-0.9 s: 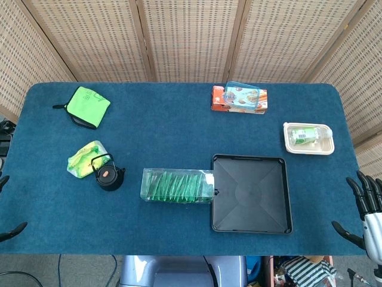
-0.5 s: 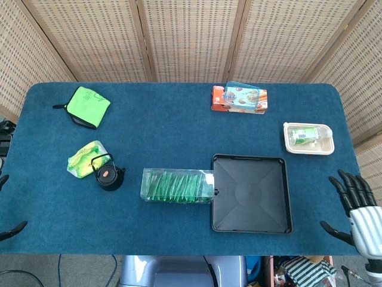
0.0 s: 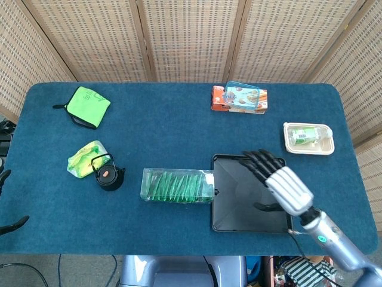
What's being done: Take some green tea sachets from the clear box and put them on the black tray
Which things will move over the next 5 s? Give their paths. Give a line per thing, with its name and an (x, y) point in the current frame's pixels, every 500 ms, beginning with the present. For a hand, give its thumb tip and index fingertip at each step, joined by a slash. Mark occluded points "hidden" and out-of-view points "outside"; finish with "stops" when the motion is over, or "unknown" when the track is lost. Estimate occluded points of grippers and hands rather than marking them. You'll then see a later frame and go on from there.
clear box lid: (178, 185) (178, 185) (178, 185) (178, 185) (177, 183) (176, 176) (177, 164) (178, 155) stops
right robot hand: (254, 204)/(239, 161) (209, 200)/(188, 160) (199, 200)/(177, 165) (194, 201)/(171, 168) (193, 199)/(171, 168) (190, 187)/(172, 160) (192, 166)/(179, 141) (191, 159)/(179, 138) (184, 176)/(170, 160) (186, 186)/(176, 177) (191, 188)/(182, 178)

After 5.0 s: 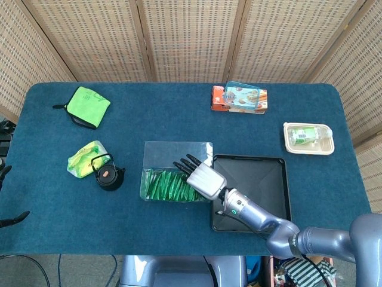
small bunch of green tea sachets: (192, 187) (192, 187) (192, 187) (192, 187) (192, 187) (194, 186) (211, 187) (241, 190) (251, 195) (257, 198) (257, 198)
right robot hand: (191, 188)/(182, 178) (191, 187)/(183, 179) (190, 184)/(183, 175) (189, 181)/(184, 175) (187, 178)/(184, 174) (190, 175)/(187, 172) (207, 172)/(204, 169) (242, 177)/(236, 169) (265, 183)/(250, 159) (289, 194)/(278, 157) (305, 205)/(308, 163)

